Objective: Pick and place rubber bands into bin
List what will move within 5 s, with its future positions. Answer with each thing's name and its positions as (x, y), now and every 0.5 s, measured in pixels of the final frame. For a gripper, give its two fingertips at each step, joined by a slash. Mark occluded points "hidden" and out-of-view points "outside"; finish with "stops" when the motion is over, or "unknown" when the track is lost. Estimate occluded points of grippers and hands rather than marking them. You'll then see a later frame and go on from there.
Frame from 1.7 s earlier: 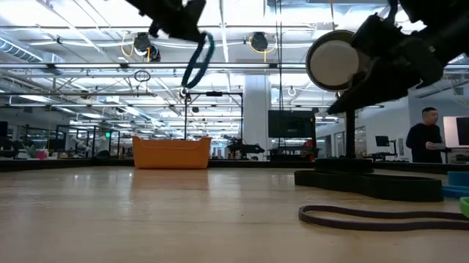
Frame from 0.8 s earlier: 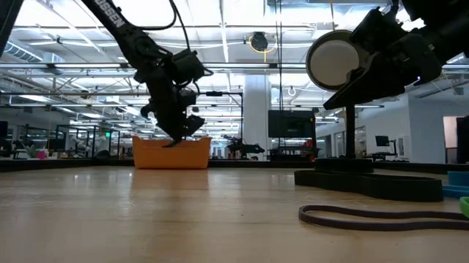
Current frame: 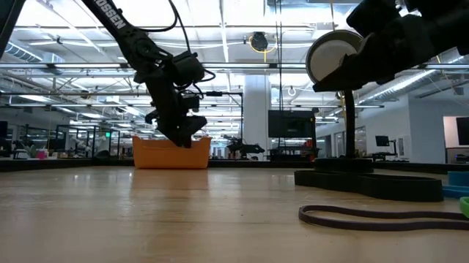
wide black rubber band: (368, 185) (370, 185) (373, 185) (360, 158) (337, 113) (314, 69) (319, 49) (322, 45) (317, 49) (311, 52) (301, 63)
robot's left gripper: (182, 146)/(190, 148) (192, 124)/(202, 123) (203, 98)/(212, 93) (207, 95)/(216, 88) (213, 89)/(221, 78) (242, 57)/(244, 39) (287, 46)/(290, 28) (305, 33)/(307, 11) (306, 28)/(307, 7) (306, 22)/(306, 21) (306, 24)/(306, 23)
robot's right gripper: (324, 79)/(316, 83) (327, 123)/(314, 119) (312, 160)/(301, 152) (311, 168)/(307, 165) (296, 137)/(296, 137) (289, 31)/(289, 31) outside outside outside outside outside/(283, 3)

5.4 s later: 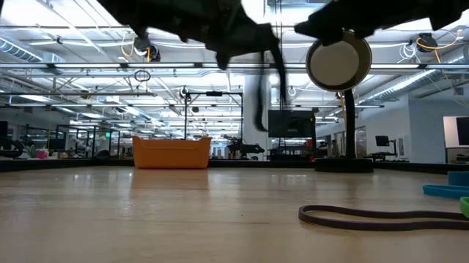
wide black rubber band: (271, 86) (203, 101) (186, 121) (182, 136) (188, 142) (193, 147) stops
wide blue rubber band: (462, 179) (462, 179) (462, 179) (462, 179) (462, 179) (460, 178) (452, 172) (444, 165) (414, 138) (369, 96) (323, 54)
robot's left gripper: (279, 43)/(279, 42) (213, 80)/(213, 80) (189, 102)/(190, 102) (183, 127)/(183, 127) (182, 137)/(183, 137) (184, 137)/(184, 138) (182, 139)/(184, 140) (183, 128)/(185, 128) (221, 80)/(221, 78) (251, 35)/(250, 32) (278, 40)/(278, 38)
robot's right gripper: (311, 18)/(299, 26) (343, 79)/(331, 82) (348, 87)/(336, 90) (347, 86)/(337, 91) (410, 136)/(398, 136) (452, 139)/(431, 139) (454, 165)/(433, 161) (431, 168)/(430, 167) (343, 76)/(343, 76) outside outside

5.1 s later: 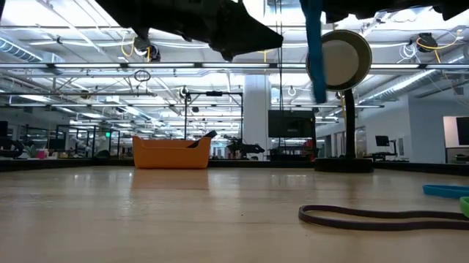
wide blue rubber band: (314, 45) (304, 49) (302, 38) (293, 32) (289, 39) (280, 55) (237, 81) (201, 110) (183, 136) (175, 146) (174, 147)
robot's left gripper: (281, 42)/(282, 40) (289, 40)/(290, 28) (290, 32)/(293, 19) (293, 20)/(295, 8) (292, 22)/(292, 21) (289, 26)/(289, 25) (236, 63)/(236, 63) (201, 92)/(201, 92) (189, 136)/(189, 136) (160, 151)/(160, 152) (156, 151)/(157, 152)
robot's right gripper: outside (299, 5)/(299, 5) outside outside outside (294, 0)/(287, 6) (321, 23)/(307, 33) (322, 26)/(307, 36) (329, 47)/(313, 54) stops

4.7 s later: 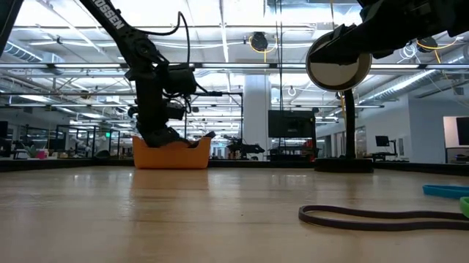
wide blue rubber band: (174, 146) (174, 147) (174, 133) (173, 138) (172, 147) (171, 153) stops
small light blue rubber band: (450, 191) (450, 191) (450, 191) (450, 191) (450, 191) (450, 191) (450, 191) (450, 192) (439, 186) (378, 124) (289, 28)
robot's left gripper: (154, 151)/(155, 152) (159, 145)/(160, 146) (168, 117)/(169, 118) (170, 122)/(172, 123) (167, 121)/(175, 124) (216, 104)/(221, 99) (239, 72)/(242, 62) (239, 68)/(242, 59) (239, 69)/(242, 58) (240, 68)/(244, 56) (270, 40)/(271, 24)
robot's right gripper: (329, 48)/(314, 55) (329, 46)/(314, 55) (342, 40)/(322, 49) (344, 46)/(324, 54) (349, 51)/(327, 57) (387, 79)/(356, 79) (437, 163)/(392, 155) (431, 187)/(402, 180) (419, 183)/(417, 183) (331, 82)/(331, 82) (285, 13)/(285, 13)

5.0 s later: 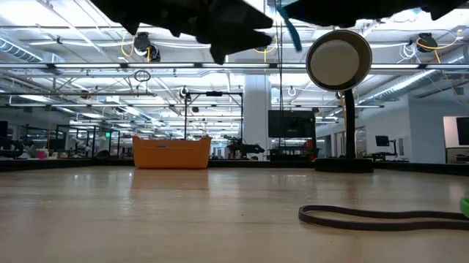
small light blue rubber band: (289, 28) (287, 44) (286, 50) (263, 63) (217, 80) (179, 110) (166, 132) (166, 149) (166, 150) hidden hidden
robot's left gripper: (270, 40)/(271, 24) (287, 33)/(286, 13) (286, 27)/(286, 26) (283, 38)/(283, 37) (236, 65)/(237, 65) (186, 107)/(186, 107) (175, 130)/(175, 130) (172, 147)/(173, 148) (168, 147)/(172, 148) (168, 145)/(177, 148) (171, 144)/(180, 148)
robot's right gripper: (285, 13)/(285, 13) (279, 28)/(279, 28) (279, 28)/(279, 28) (282, 28)/(279, 29) (301, 31)/(292, 35) (328, 58)/(315, 64) (332, 88)/(321, 90) (330, 95)/(322, 97) (361, 77)/(344, 85) outside/(442, 114) outside

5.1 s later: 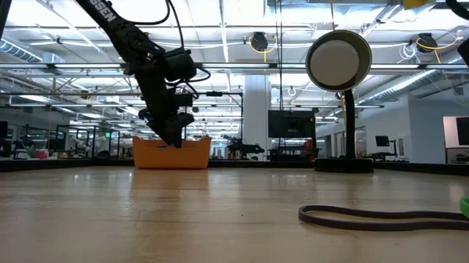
tan rubber band: hidden hidden hidden hidden (407, 126) (309, 55) (292, 40) (285, 41) (278, 45) (277, 49) (272, 51)
robot's left gripper: (171, 144)/(180, 148) (171, 144)/(180, 148) (171, 144)/(180, 148) (174, 141)/(184, 144) (192, 93)/(200, 90) (239, 34)/(234, 19) (276, 43)/(274, 28) (286, 31)/(285, 12) (286, 30)/(286, 15) (285, 28)/(285, 27) (273, 32)/(273, 32)
robot's right gripper: outside outside outside outside (366, 70)/(366, 70) outside outside outside (272, 0)/(272, 0) (273, 4)/(273, 5) outside/(278, 6)

